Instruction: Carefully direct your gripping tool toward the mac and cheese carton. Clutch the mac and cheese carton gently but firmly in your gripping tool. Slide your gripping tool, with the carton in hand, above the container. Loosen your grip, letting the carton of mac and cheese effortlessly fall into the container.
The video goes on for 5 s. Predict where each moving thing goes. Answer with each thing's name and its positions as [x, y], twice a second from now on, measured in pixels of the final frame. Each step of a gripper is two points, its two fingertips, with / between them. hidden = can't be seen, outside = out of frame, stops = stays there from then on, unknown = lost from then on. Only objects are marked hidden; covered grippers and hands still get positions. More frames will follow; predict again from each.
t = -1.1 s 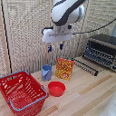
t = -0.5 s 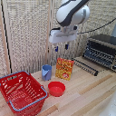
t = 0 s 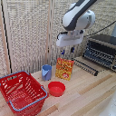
orange and yellow mac and cheese carton: [65, 69] [65, 69] [65, 69] [65, 69] [65, 69] [67, 63] [67, 49] [65, 40] [60, 35] [52, 38] [39, 46]
robot gripper with blue fingertips: [63, 54]/[72, 52] [63, 60]/[71, 57] [63, 65]/[71, 61] [64, 69]/[70, 65] [66, 68]/[68, 66] [67, 61]/[70, 59] [67, 47]/[70, 46] [64, 38]/[67, 37] [59, 32]/[62, 32] [51, 35]/[54, 35] [38, 42]/[42, 42]

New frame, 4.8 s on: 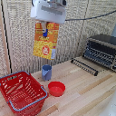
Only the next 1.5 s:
orange and yellow mac and cheese carton: [46, 40] [29, 55] [17, 75] [20, 89]
robot gripper with blue fingertips: [45, 36]/[49, 37] [27, 51]/[33, 51] [14, 71]/[20, 70] [17, 85]/[24, 84]

